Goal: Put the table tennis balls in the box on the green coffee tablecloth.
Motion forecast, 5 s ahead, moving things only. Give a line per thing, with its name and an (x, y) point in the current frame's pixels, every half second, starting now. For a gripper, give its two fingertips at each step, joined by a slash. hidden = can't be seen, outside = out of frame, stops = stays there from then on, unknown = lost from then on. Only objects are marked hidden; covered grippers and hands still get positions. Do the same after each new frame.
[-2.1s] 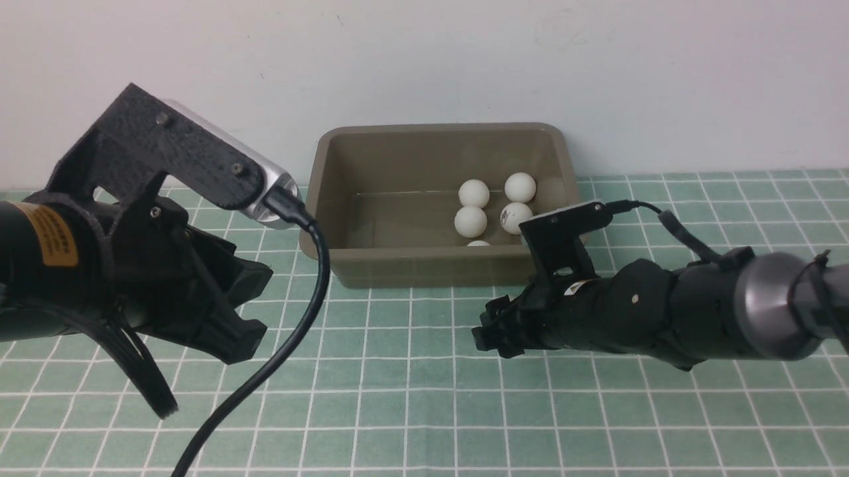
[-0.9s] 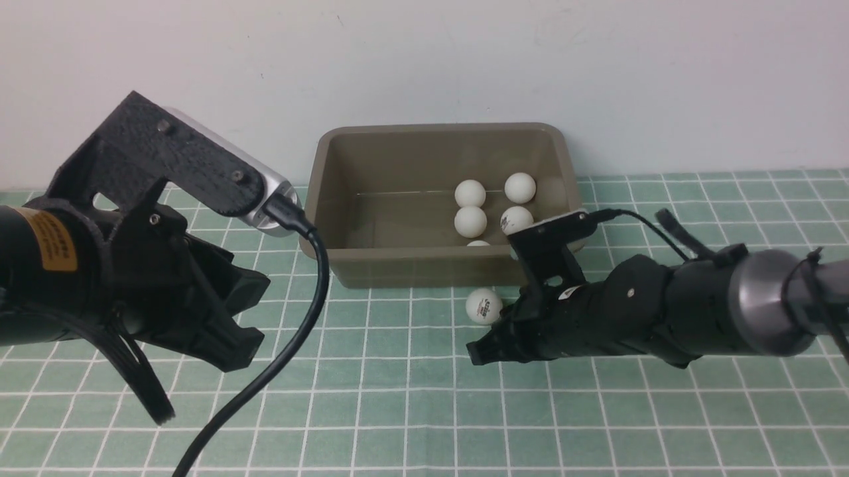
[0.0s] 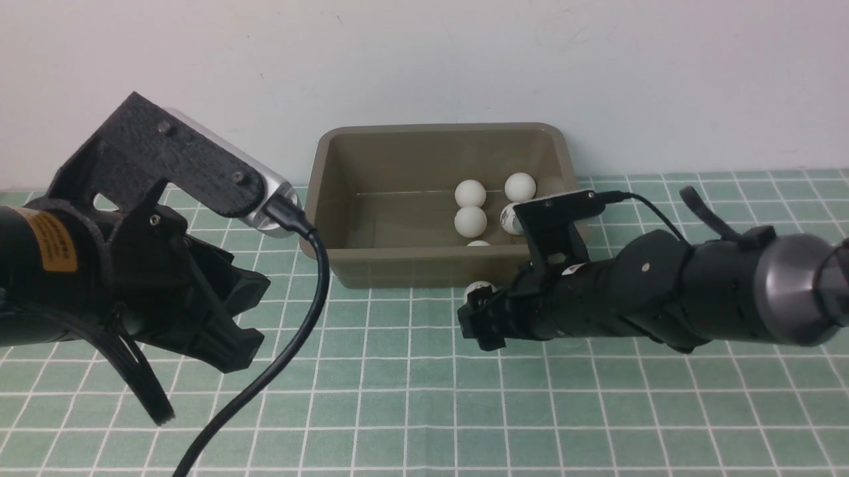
white table tennis ball: (480, 295) hidden hidden hidden hidden hidden (529, 220) (480, 230) (430, 239) (410, 244) (409, 247)
robot's left gripper: (237, 272)/(263, 291) (236, 274)/(263, 293) (236, 274)/(263, 293) (236, 274)/(263, 293) (233, 284)/(259, 303) (233, 284)/(259, 303) (233, 284)/(260, 303) (233, 286)/(259, 305) (237, 276)/(263, 295) (242, 261)/(268, 280) (244, 254)/(271, 272)
robot's right gripper: (464, 311)/(511, 297) (454, 300)/(497, 287) (460, 299)/(503, 287) (456, 305)/(497, 294) (493, 320)/(520, 307) (533, 226)/(565, 209) (450, 187)/(476, 171) (525, 103)/(562, 80) outside outside outside

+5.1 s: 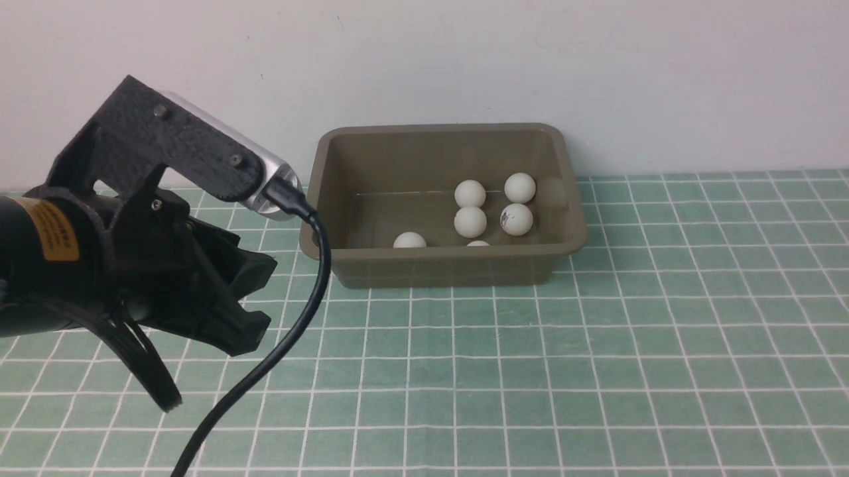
white table tennis ball: (410, 248) (415, 246) (421, 242) stops
robot's left gripper: (244, 254)/(271, 272) (244, 254)/(271, 272) (244, 254)/(271, 272) (255, 264)/(281, 282) (260, 270)/(287, 287) (264, 256)/(291, 272) (275, 247)/(302, 262) (276, 245)/(303, 261) (277, 245)/(303, 260) (287, 225)/(315, 239) (215, 255)/(243, 269)
robot's right gripper: outside (815, 354)/outside (806, 380)/outside (748, 417)/(804, 382) (790, 393)/outside outside outside outside stops

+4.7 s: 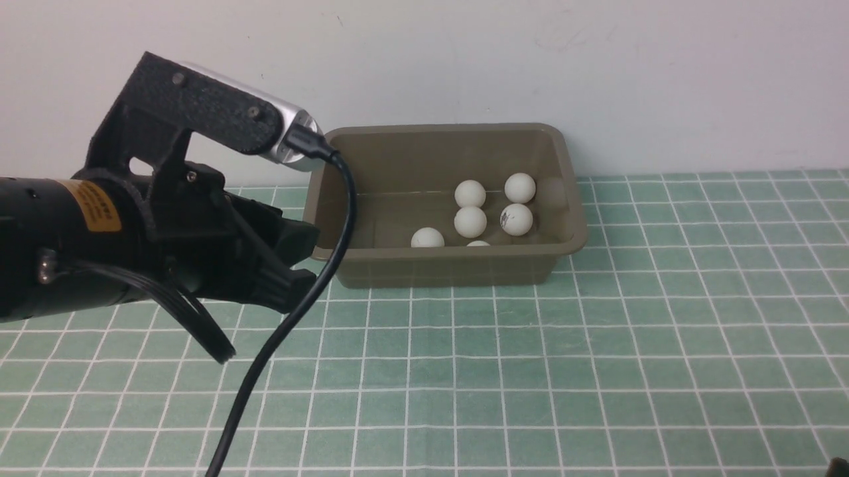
robot's left gripper: (289, 227)/(317, 241) (69, 293)/(104, 304) outside/(32, 445) outside/(26, 468) outside stops

